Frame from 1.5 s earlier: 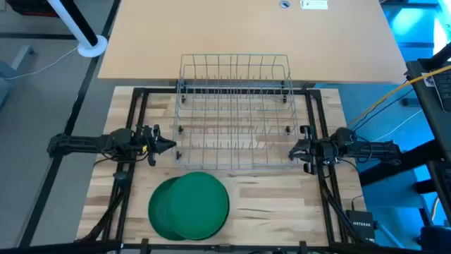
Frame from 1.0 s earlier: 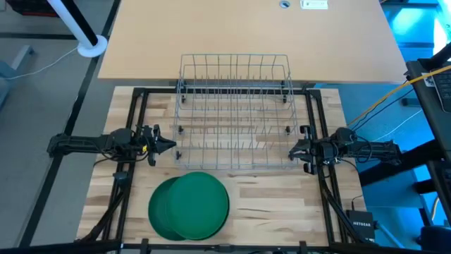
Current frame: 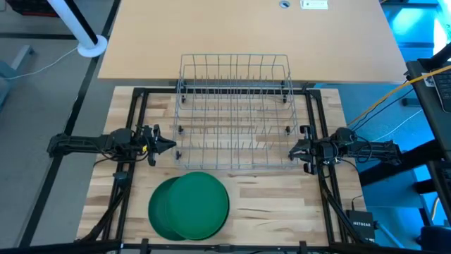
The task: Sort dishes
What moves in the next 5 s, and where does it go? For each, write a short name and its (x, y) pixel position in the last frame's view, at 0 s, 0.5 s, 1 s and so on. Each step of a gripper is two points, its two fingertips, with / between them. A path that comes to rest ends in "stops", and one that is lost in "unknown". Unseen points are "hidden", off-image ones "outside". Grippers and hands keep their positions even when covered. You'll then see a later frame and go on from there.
robot's left gripper: (177, 144)/(177, 145) (177, 144)/(177, 145) (176, 145)/(176, 145) (168, 138)/(168, 138) (167, 140)/(167, 140) (184, 161)/(184, 161) (199, 173)/(199, 173) (202, 176)/(202, 176) (197, 192)/(197, 192) (173, 217)/(173, 217) (171, 207)/(177, 208)

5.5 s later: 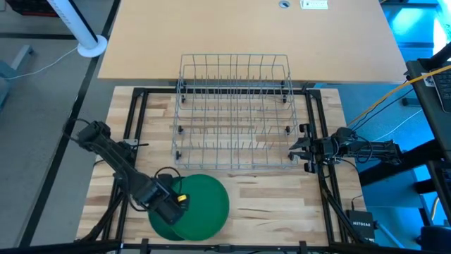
robot's left gripper: (167, 202)/(174, 203) (164, 201)/(171, 202) (168, 205)/(174, 206) (167, 207)/(170, 208) (163, 210)/(168, 211) (164, 210)/(168, 211) (161, 211)/(161, 211) (161, 212)/(166, 214) (162, 212)/(167, 214) (165, 210)/(168, 212) (167, 209)/(168, 209)

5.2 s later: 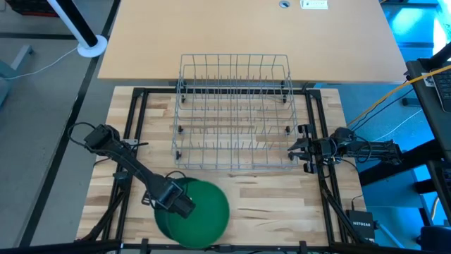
green plate: (198, 214) (194, 211) (190, 209) (189, 207) (190, 206) stops
robot's left gripper: (168, 209)/(168, 209) (166, 208)/(166, 208) (158, 201)/(158, 201) (161, 197)/(161, 197) (162, 196)/(162, 196) stops
robot's right gripper: (289, 154)/(288, 151) (289, 154)/(288, 151) (289, 154)/(288, 151) (291, 153)/(290, 149) (294, 149)/(293, 145) (279, 150)/(278, 147) (245, 159)/(243, 156) (231, 176)/(225, 170) (225, 176)/(219, 169) (211, 180)/(206, 172) (192, 183)/(187, 175)

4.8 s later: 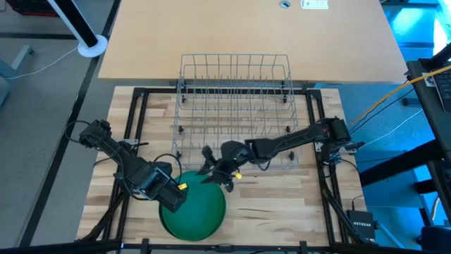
green plate: (192, 205) (193, 205) (193, 205) (194, 203) (195, 200) (197, 200) (196, 198) (195, 196) (195, 196) (197, 195) (211, 180)
robot's left gripper: (165, 194)/(165, 194) (166, 194)/(166, 194) (167, 195)/(167, 195) (167, 195)/(167, 195) (168, 196)/(168, 196) (169, 198)/(173, 199) (168, 199)/(177, 200) (171, 199)/(173, 199) (171, 199)/(173, 200) (173, 200)/(174, 200) (185, 185)/(186, 185)
robot's right gripper: (200, 183)/(195, 176) (187, 184)/(182, 177) (186, 176)/(182, 169) (187, 179)/(184, 174) (185, 176)/(184, 175) (184, 177)/(183, 177) (181, 174)/(181, 173) (182, 171)/(181, 170) (185, 179)/(181, 173) (197, 164)/(193, 156) (228, 131)/(225, 122)

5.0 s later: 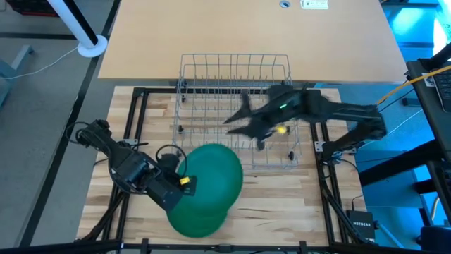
green plate: (211, 180) (218, 119) (215, 69) (221, 64) (216, 62) (217, 64) (216, 62) (217, 63) (217, 64) (218, 64) (219, 60)
robot's left gripper: (185, 185)/(186, 185) (196, 131)/(197, 131) (194, 84)/(195, 84) (201, 75)/(202, 75) (197, 74)/(199, 74) (199, 77)/(200, 77) (198, 75)/(200, 75) (199, 73)/(200, 73) (202, 77)/(203, 77) (202, 78)/(203, 78) (204, 71)/(205, 71)
robot's right gripper: (228, 131)/(225, 122) (285, 87)/(288, 75) (324, 77)/(330, 66) (343, 71)/(351, 61) (342, 73)/(349, 62) stops

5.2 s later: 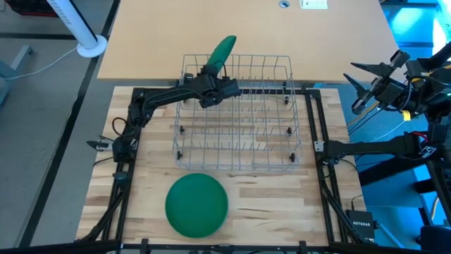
robot's left gripper: (204, 72)/(205, 72) (206, 74)/(207, 74) (206, 74)/(207, 74) (206, 74)/(207, 75) (206, 75)/(207, 75) (206, 75)/(207, 75) (207, 75)/(208, 75) (207, 75)/(208, 75) (208, 77)/(209, 77) (211, 83)/(212, 83) (212, 87)/(214, 87)
robot's right gripper: (341, 74)/(348, 64) (341, 74)/(348, 63) (325, 84)/(330, 74) (305, 103)/(304, 94) (294, 114)/(292, 107) (307, 117)/(308, 109) (307, 126)/(308, 119) (300, 128)/(301, 121) stops

